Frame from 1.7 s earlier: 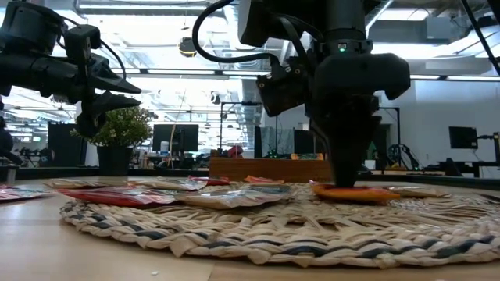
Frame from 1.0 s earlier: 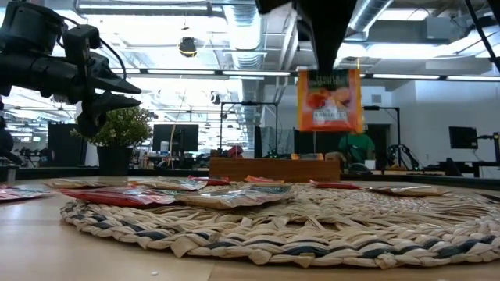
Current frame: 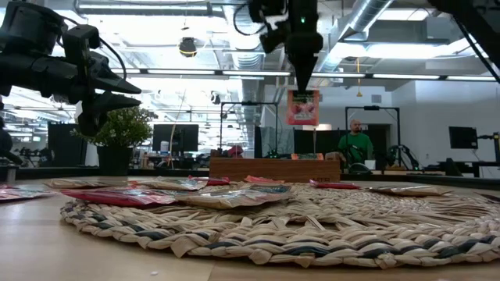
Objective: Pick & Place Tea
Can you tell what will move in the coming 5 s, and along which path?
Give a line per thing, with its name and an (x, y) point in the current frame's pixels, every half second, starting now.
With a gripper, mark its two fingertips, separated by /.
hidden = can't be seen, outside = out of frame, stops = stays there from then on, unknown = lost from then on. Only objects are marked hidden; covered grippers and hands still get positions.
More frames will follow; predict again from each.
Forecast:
orange tea packet: (302, 108) (315, 126) (310, 131) (313, 140) (313, 147) (312, 152) (311, 155) (312, 164) stops
robot's left gripper: (139, 103)/(139, 94) (139, 103)/(139, 94) (139, 103)/(139, 94) (139, 103)/(139, 94) (139, 103)/(139, 94) (139, 103)/(139, 94) (139, 103)/(139, 94) (139, 103)/(139, 94) (139, 103)/(139, 94) (139, 102)/(139, 91) (145, 69)/(144, 59)
robot's right gripper: (302, 93)/(302, 93) (315, 111)/(315, 111) (308, 116)/(308, 116) (310, 125)/(310, 125) (306, 130)/(306, 130) (313, 141)/(313, 141) (311, 141)/(311, 141) (312, 141)/(310, 141) (315, 114)/(311, 117) (326, 75)/(321, 82) (352, 68)/(349, 76)

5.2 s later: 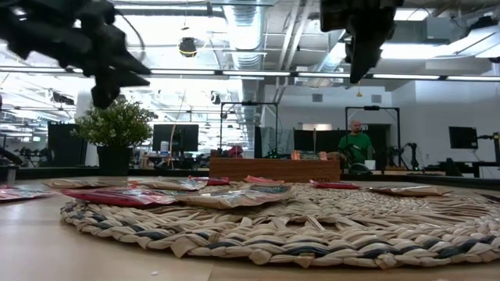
orange tea packet: (150, 180) (150, 180) (150, 180) (150, 180) (150, 180) (150, 180) (153, 180) (145, 168) (172, 116) (212, 72) (209, 73)
robot's left gripper: (152, 85)/(152, 77) (173, 131)/(174, 129) (160, 153)/(159, 153) (166, 156)/(163, 156) (166, 168)/(162, 169) (160, 186)/(155, 187) (156, 187)/(155, 187) (151, 166)/(151, 166) (182, 113)/(182, 113) (215, 73)/(215, 73) (212, 73)/(212, 73)
robot's right gripper: (356, 75)/(354, 82) (342, 72)/(341, 80) (338, 70)/(337, 78) (336, 69)/(335, 77) (330, 66)/(329, 74) (330, 66)/(329, 74) (330, 66)/(329, 74) (328, 65)/(327, 73) (290, 39)/(290, 48) (255, 61)/(258, 81) (233, 51)/(237, 74)

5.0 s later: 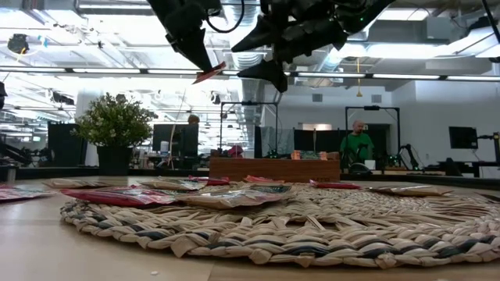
orange tea packet: (209, 73) (218, 73) (227, 74) (233, 73) (235, 73) (236, 74) (240, 87) (263, 102) (300, 104) (307, 117) (307, 129)
robot's left gripper: (212, 73)/(212, 73) (225, 74)/(225, 74) (230, 73)/(230, 73) (232, 72)/(232, 72) (233, 71)/(233, 71) (234, 71)/(234, 71) (228, 75)/(230, 74) (187, 94)/(189, 97) (166, 119)/(171, 120) (166, 87)/(173, 81) (160, 68)/(167, 60)
robot's right gripper: (233, 51)/(237, 74) (233, 53)/(238, 75) (236, 63)/(240, 78) (237, 68)/(239, 74) (238, 73)/(238, 73) (239, 74)/(239, 74) (239, 75)/(239, 75) (267, 102)/(267, 102) (298, 91)/(298, 91) (305, 95)/(305, 95) (304, 125)/(304, 125)

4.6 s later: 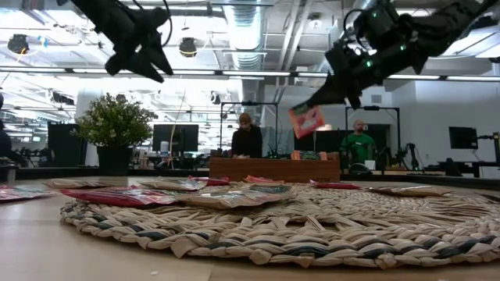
orange tea packet: (306, 120) (307, 131) (308, 141) (309, 151) (310, 158) stops
robot's left gripper: (164, 80)/(172, 73) (160, 68)/(167, 59) (160, 68)/(167, 59) (160, 68)/(167, 59) (160, 68)/(167, 59) (160, 68)/(168, 59) (157, 71)/(163, 62) (158, 77)/(165, 69) (149, 85)/(156, 78) stops
robot's right gripper: (307, 104)/(307, 104) (301, 129)/(301, 129) (303, 132)/(303, 132) (305, 135)/(305, 135) (304, 135)/(305, 135) (304, 135)/(307, 137) (298, 78)/(299, 84) (272, 101)/(275, 108) (250, 111)/(259, 120) (261, 129)/(271, 135) (265, 160)/(276, 164)

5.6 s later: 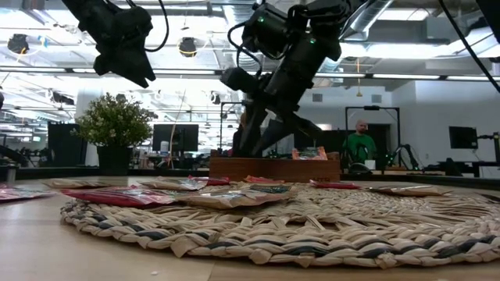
orange tea packet: (263, 180) (263, 180) (262, 180) (271, 181) (285, 182) (297, 183) stops
round woven placemat: (301, 219) (301, 219) (301, 219) (301, 219) (306, 224) (311, 228) stops
robot's right gripper: (243, 149)/(253, 154) (249, 166)/(259, 171) (258, 174)/(268, 178) (275, 181)/(286, 184) (292, 179)/(303, 181) (294, 170)/(303, 171) (290, 168)/(303, 171) (291, 173)/(311, 175) (292, 176)/(309, 178) (293, 183)/(310, 185) (296, 183)/(305, 184)

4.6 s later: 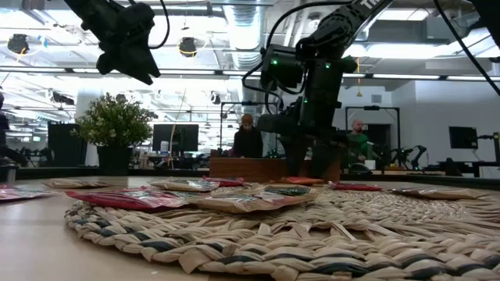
orange tea packet: (301, 181) (299, 181) (300, 181) (299, 181) (298, 180) (291, 181) (283, 175) (287, 172) stops
robot's right gripper: (293, 183)/(309, 185) (296, 183)/(305, 184) (298, 183)/(303, 183) (301, 182)/(301, 182) (301, 182)/(301, 182) (298, 176)/(298, 176) (293, 164)/(293, 164) (291, 119)/(291, 119) (293, 109)/(293, 109) (310, 142)/(323, 146) (299, 158)/(313, 164)

